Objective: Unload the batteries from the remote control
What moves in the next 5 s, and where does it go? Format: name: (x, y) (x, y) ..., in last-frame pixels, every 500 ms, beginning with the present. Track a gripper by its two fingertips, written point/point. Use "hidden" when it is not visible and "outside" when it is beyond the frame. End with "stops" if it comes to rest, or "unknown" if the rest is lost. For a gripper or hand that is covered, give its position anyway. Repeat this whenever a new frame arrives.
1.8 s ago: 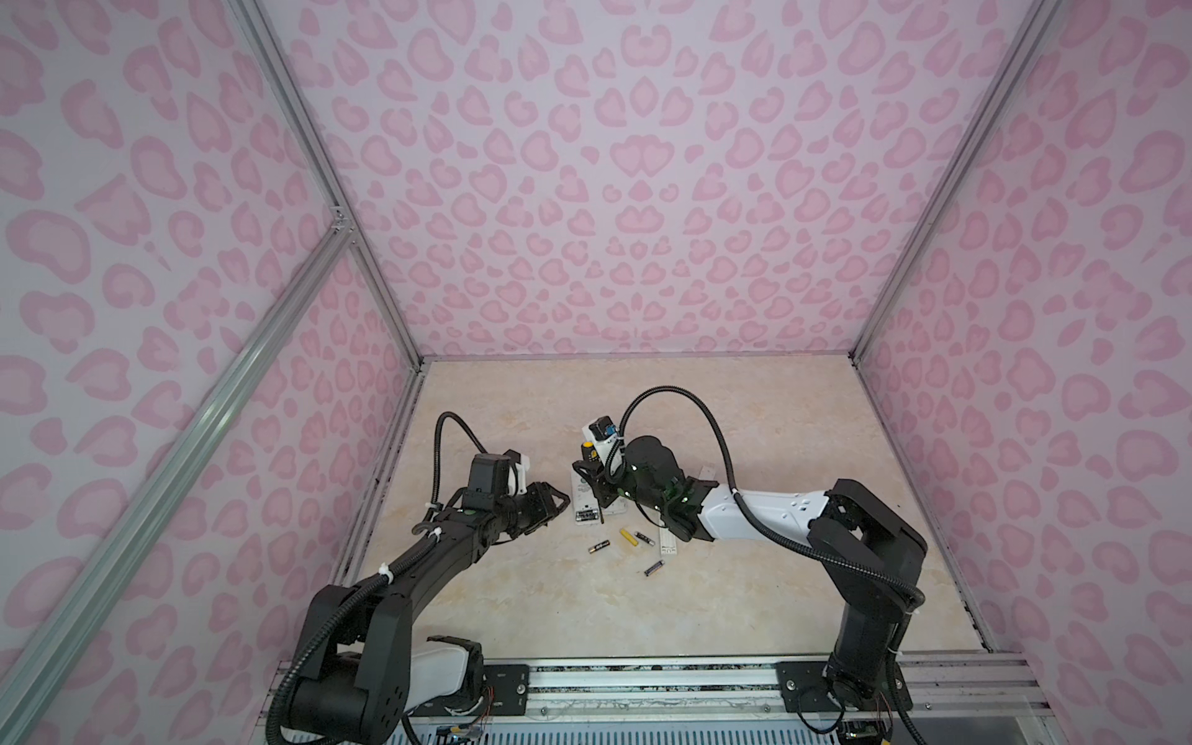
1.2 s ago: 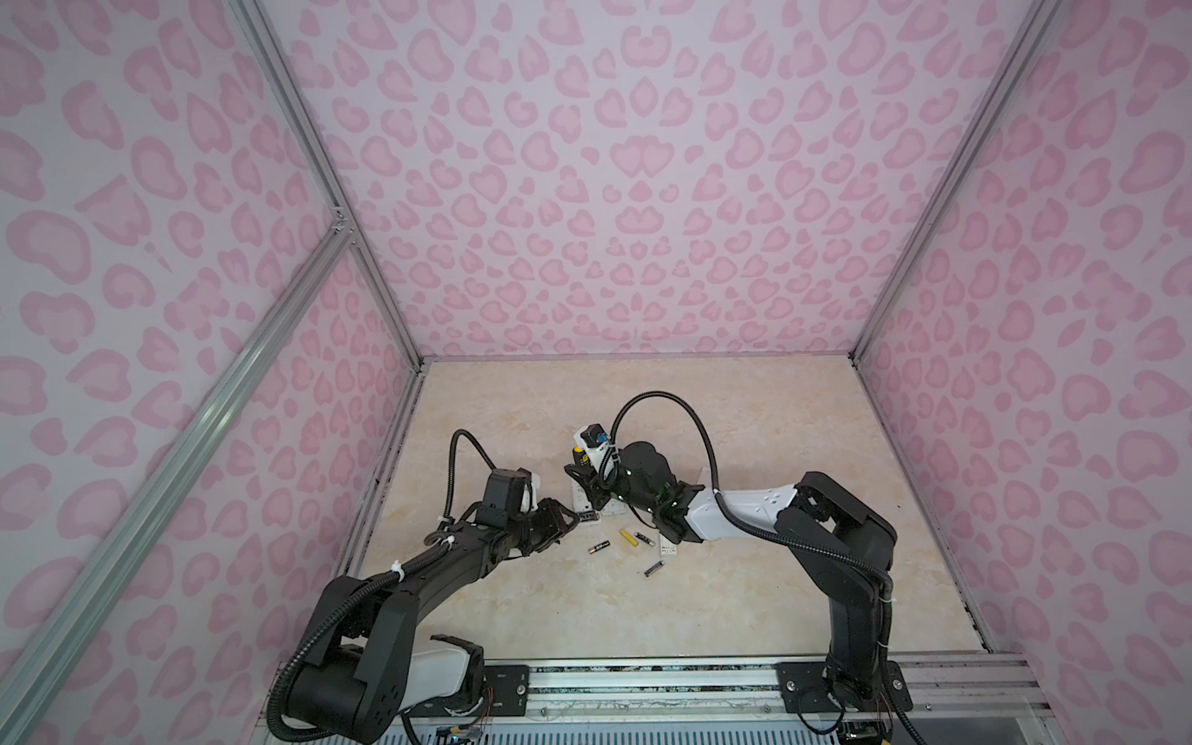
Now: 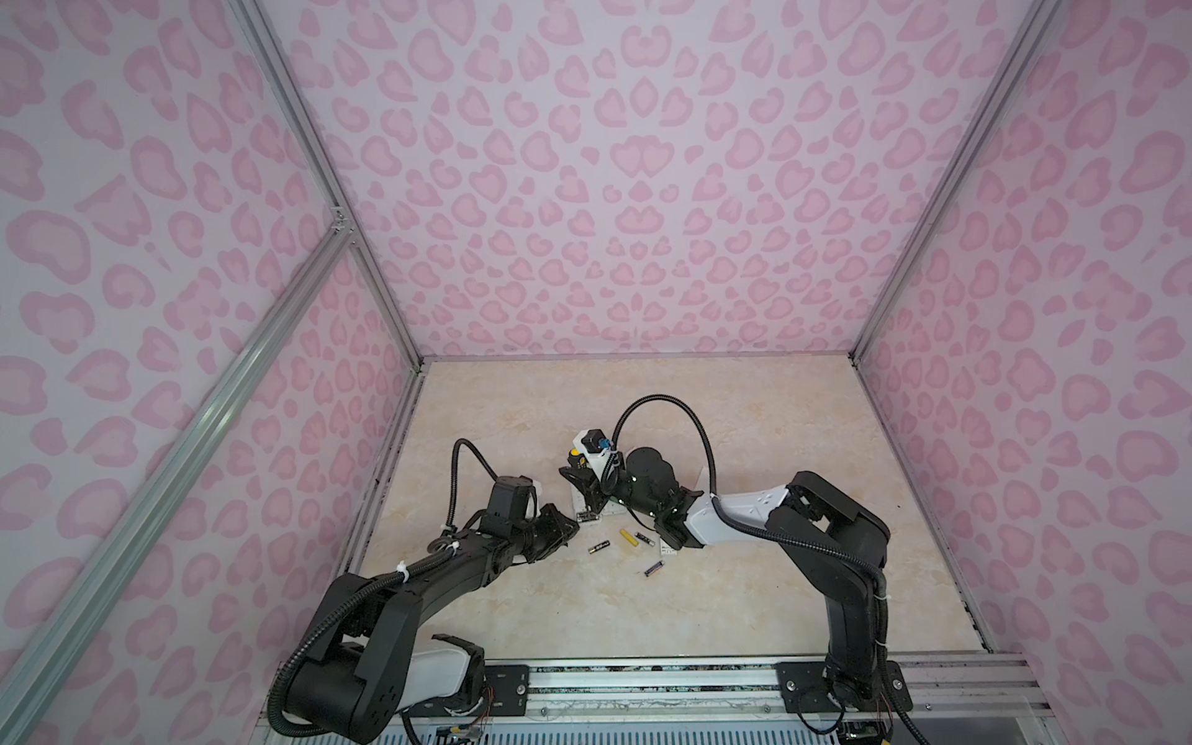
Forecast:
robot's left gripper: (574, 530)/(578, 526) (575, 530)/(579, 527) (575, 531)/(579, 527) (577, 528)/(581, 525) (575, 499)/(581, 494) (591, 538)/(595, 535) (595, 529)/(595, 529) stops
robot's right gripper: (561, 470)/(567, 463) (565, 470)/(571, 462) (567, 460)/(574, 453) (570, 469)/(576, 461) (574, 467)/(580, 460) (576, 462)/(583, 457) (576, 458)/(583, 453) stops

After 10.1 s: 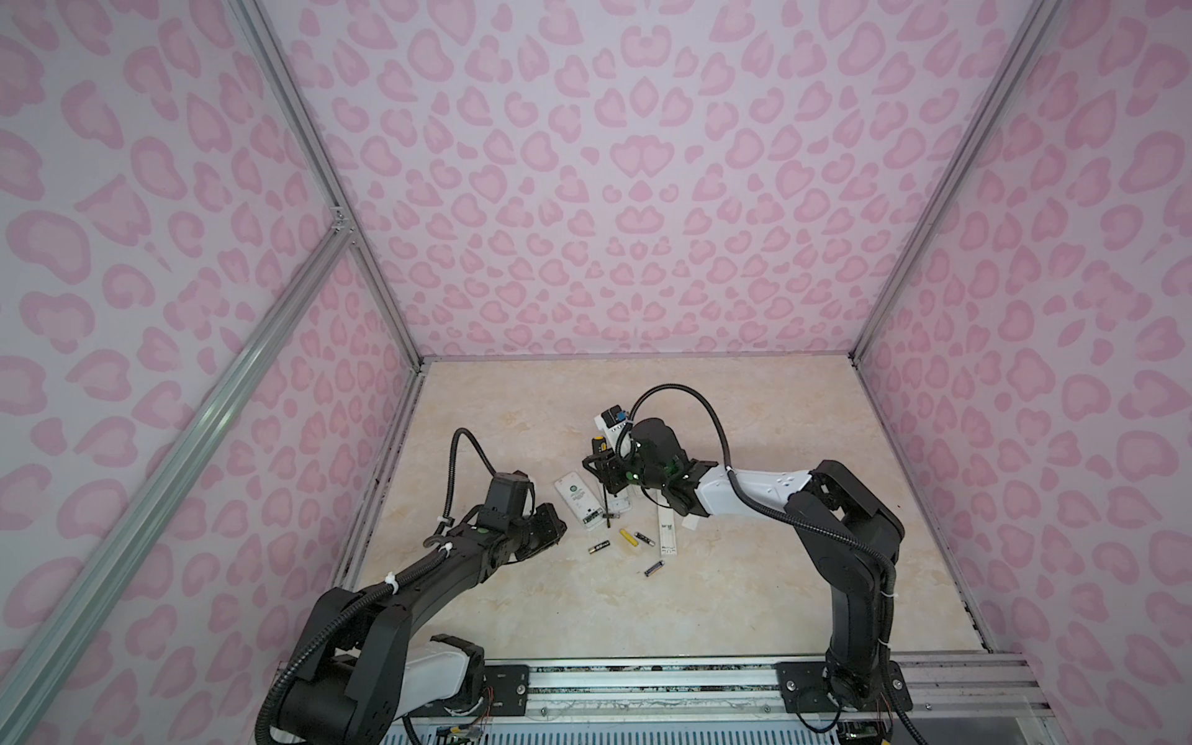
robot's left gripper: (564, 528)/(566, 526) (562, 512)/(577, 502) (564, 508)/(579, 499) (567, 495)/(580, 488) stops
robot's right gripper: (585, 463)/(591, 459) (582, 450)/(589, 446) (575, 446)/(582, 441) (571, 456)/(576, 450) (563, 457)/(567, 450) (565, 465)/(569, 457) (568, 468)/(572, 460) (569, 467)/(575, 459) (572, 470)/(579, 463) (573, 483)/(580, 475) (577, 487)/(585, 479)

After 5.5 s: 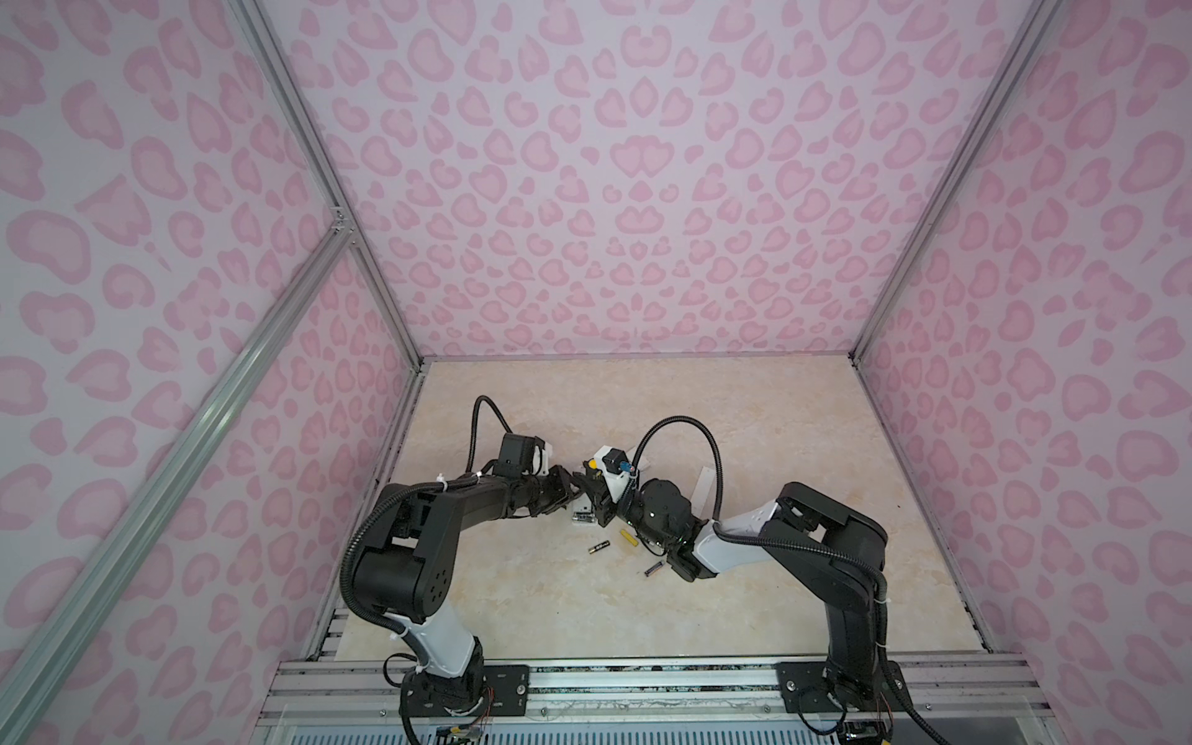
black battery: (585, 520) (583, 520) (577, 523) (577, 523) (583, 521) (585, 521) (584, 523) (583, 532) (585, 548) stops
robot's left gripper: (575, 496)/(585, 489) (570, 491)/(580, 484) (571, 506)/(578, 500) (573, 509)/(580, 504) (573, 509)/(580, 503) (573, 509)/(580, 504) (573, 509)/(580, 504) (573, 509)/(580, 504) (571, 506)/(579, 500) (564, 506)/(572, 499) (562, 517)/(569, 510)

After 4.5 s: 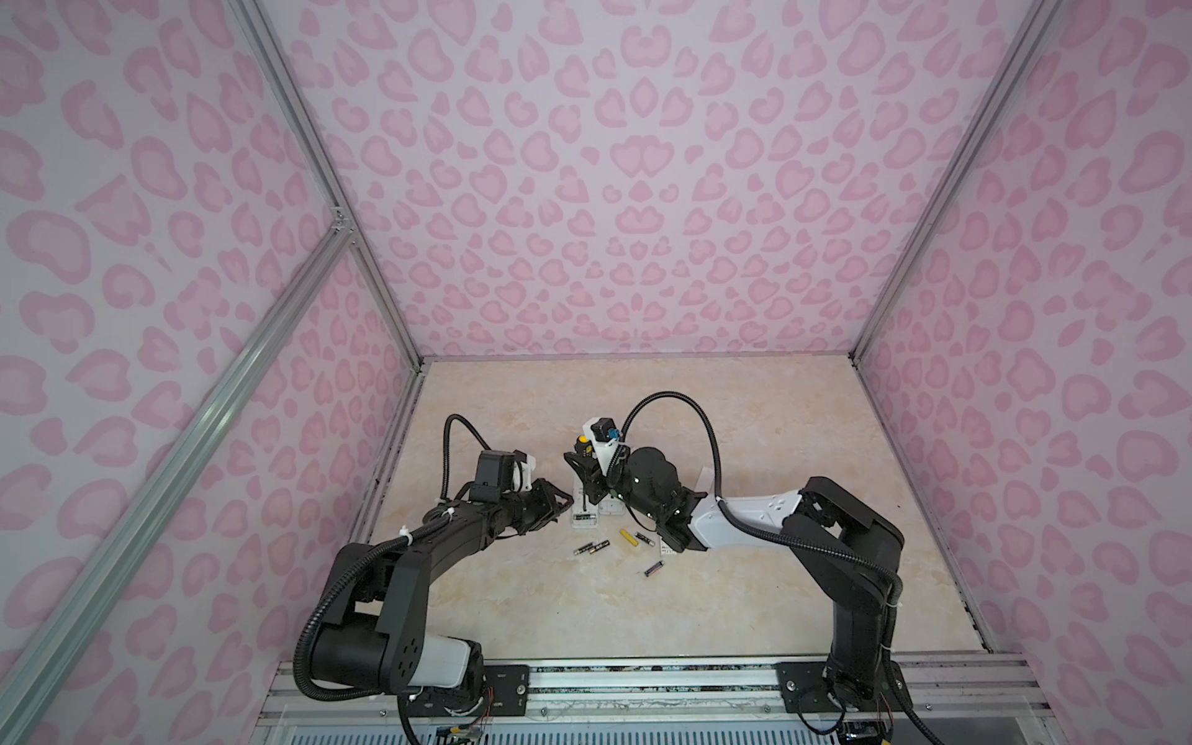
black and yellow screwdriver: (585, 473) (577, 479) (574, 481) (577, 481) (582, 481) (586, 481) (587, 477) (587, 473) (650, 502) (713, 532) (752, 548)
black battery: (583, 516) (583, 516) (583, 516) (584, 517) (585, 519) (586, 521) (585, 531) (583, 542) stops
robot's left gripper: (564, 506)/(572, 499) (562, 517)/(569, 510) (562, 518)/(569, 511) (561, 521)/(568, 515) (561, 527)/(568, 520) (561, 528)/(569, 522) (561, 529)/(569, 522) (561, 526)/(569, 519) (545, 509)/(555, 504) (512, 499)/(528, 493) (511, 508)/(527, 502)
robot's right gripper: (566, 455)/(573, 449) (559, 459)/(567, 453) (557, 461)/(565, 455) (553, 459)/(561, 453) (556, 466)/(564, 460) (567, 464)/(574, 458) (567, 463)/(575, 458) (571, 453)/(579, 448) (640, 436)/(649, 433) (728, 501)/(738, 502) (744, 524)/(759, 527)

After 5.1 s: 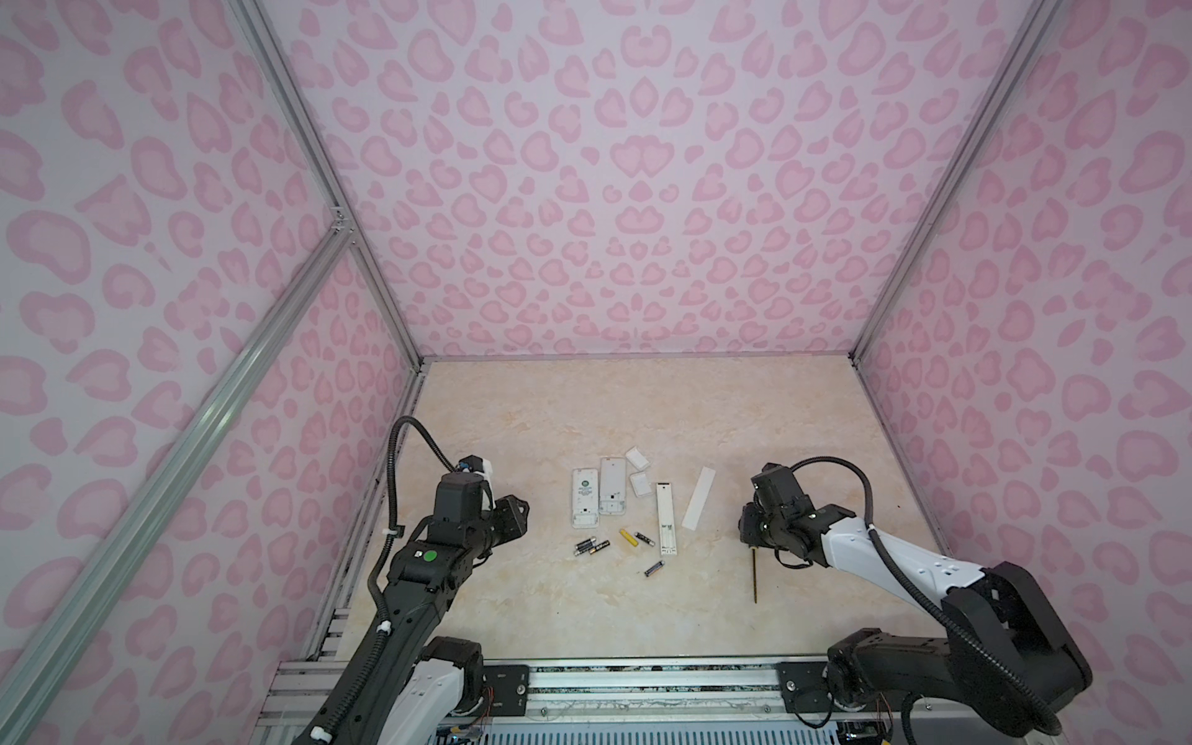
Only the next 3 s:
robot's left gripper: (511, 512)/(527, 505) (513, 511)/(530, 504) (482, 442)/(524, 433) (456, 434)/(509, 432) (435, 468)/(483, 455) (438, 472)/(483, 458) (449, 459)/(494, 450)
robot's right gripper: (740, 525)/(760, 529) (735, 517)/(759, 521) (770, 462)/(811, 466) (797, 469)/(852, 477) (806, 466)/(859, 476) (797, 467)/(847, 477) (799, 445)/(849, 456)

